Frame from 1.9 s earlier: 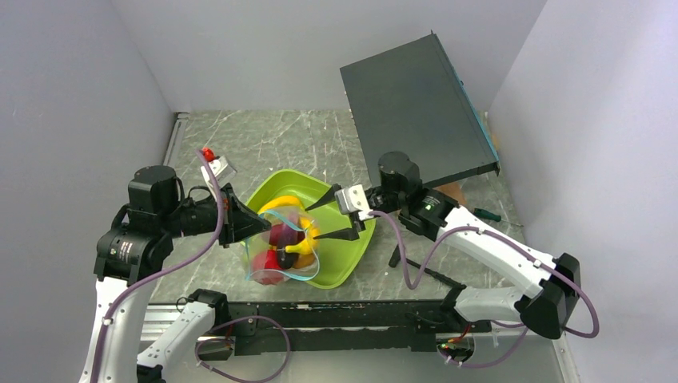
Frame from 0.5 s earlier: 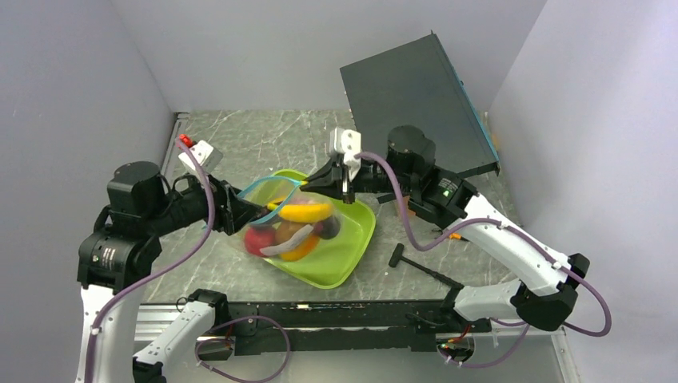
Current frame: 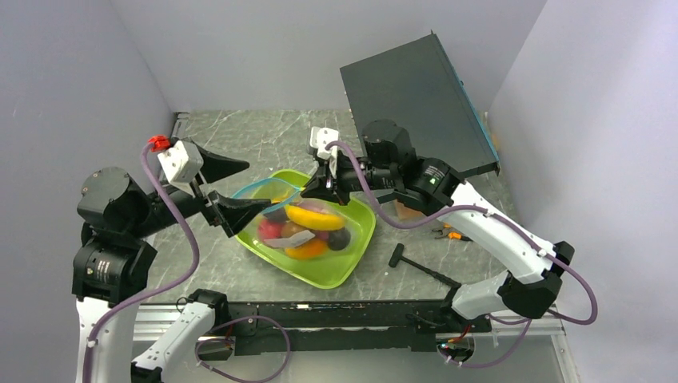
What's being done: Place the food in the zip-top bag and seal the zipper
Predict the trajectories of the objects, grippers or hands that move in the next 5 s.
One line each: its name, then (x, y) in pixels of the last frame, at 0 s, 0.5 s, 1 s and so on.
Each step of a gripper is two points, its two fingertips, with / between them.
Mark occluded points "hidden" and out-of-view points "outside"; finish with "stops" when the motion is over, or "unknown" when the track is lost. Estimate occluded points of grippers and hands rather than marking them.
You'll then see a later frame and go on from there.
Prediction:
clear zip-top bag of toy fruit: (297, 222) (293, 226) (300, 235) (293, 238) (293, 244) (297, 245) (297, 245) (300, 239) stops
robot's left gripper: (249, 164)/(270, 199) (285, 167)/(294, 202) (305, 199)/(307, 222) (301, 211)/(301, 214) (295, 223)/(295, 223) (297, 225)/(297, 225) (296, 225)/(296, 225) (292, 205)/(297, 221) (304, 195)/(306, 205) (305, 199)/(307, 209) (306, 203)/(306, 204)
robot's right gripper: (302, 193)/(302, 192) (301, 198)/(301, 197) (305, 204)/(305, 203) (305, 204)/(305, 203) (308, 226)/(306, 200) (300, 217)/(299, 212) (297, 217)/(297, 217) (299, 211)/(299, 211) stops

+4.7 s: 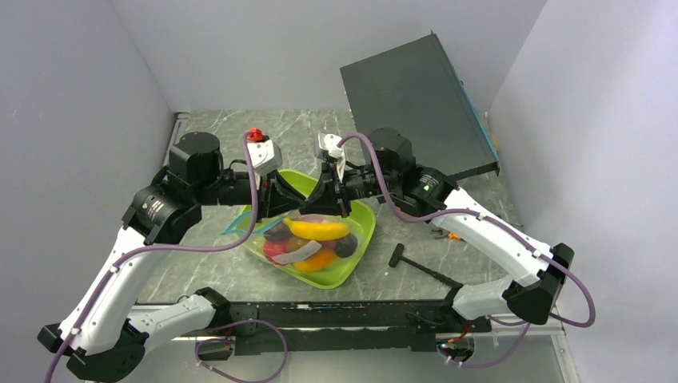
clear zip-top bag of toy fruit: (302, 238) (307, 240) (316, 240) (311, 236) (300, 237) (295, 236) (292, 234) (286, 230) (282, 228) (284, 225) (289, 219)
robot's left gripper: (306, 202)/(306, 204) (306, 204)/(306, 205) (297, 209)/(297, 210) (295, 208)/(296, 211) (292, 208)/(292, 208) (290, 214)/(290, 214) (290, 206)/(290, 206) (276, 210)/(276, 210) (264, 219)/(264, 219) (260, 227)/(260, 227) (253, 239)/(253, 239)
robot's right gripper: (300, 209)/(300, 209) (303, 209)/(303, 209) (303, 206)/(303, 205) (303, 202)/(303, 202) (295, 211)/(294, 199) (292, 209)/(292, 209) (300, 196)/(300, 196) (298, 186)/(298, 185) (296, 179)/(296, 179) (302, 168)/(302, 168) (308, 160)/(308, 160)

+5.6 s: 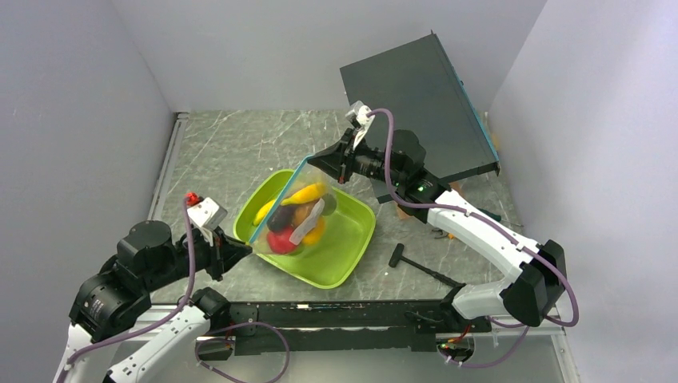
clear zip-top bag of toy fruit: (295, 214) (297, 203) (299, 203) (299, 215) (297, 219) (293, 226) (266, 218) (228, 198) (218, 179) (218, 159) (218, 139)
robot's left gripper: (251, 248)/(251, 248) (235, 227)/(261, 249) (245, 175)/(274, 197) (271, 182)/(293, 208) (281, 198)/(294, 215) (285, 211)/(286, 212) (252, 196)/(252, 196) (200, 166)/(200, 166) (184, 139)/(184, 139) (175, 103)/(175, 103) (203, 104)/(203, 104)
robot's right gripper: (309, 157)/(309, 157) (308, 162)/(308, 162) (303, 171)/(303, 171) (300, 183)/(300, 183) (301, 191)/(301, 190) (298, 193)/(298, 193) (294, 176)/(304, 157) (306, 177)/(322, 162) (308, 184)/(324, 170) stops

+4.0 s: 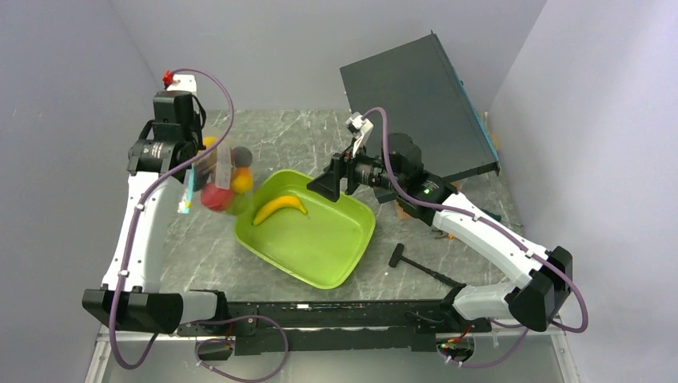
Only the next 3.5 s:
clear zip-top bag of toy fruit: (218, 179) (218, 159) (218, 139) (216, 135) (217, 152) (212, 169) stops
robot's left gripper: (184, 138)/(184, 138) (175, 103)/(175, 103) (203, 103)/(203, 103) (203, 114)/(203, 114) (189, 162)/(190, 160) (182, 201)/(189, 179) (193, 172)/(216, 156) (196, 152)/(226, 157)
robot's right gripper: (308, 184)/(324, 170) (307, 185)/(323, 171) (307, 188)/(323, 174) (307, 190)/(322, 176) (305, 192)/(320, 179) (307, 195)/(323, 182) (354, 172)/(382, 160) (430, 162)/(463, 154)

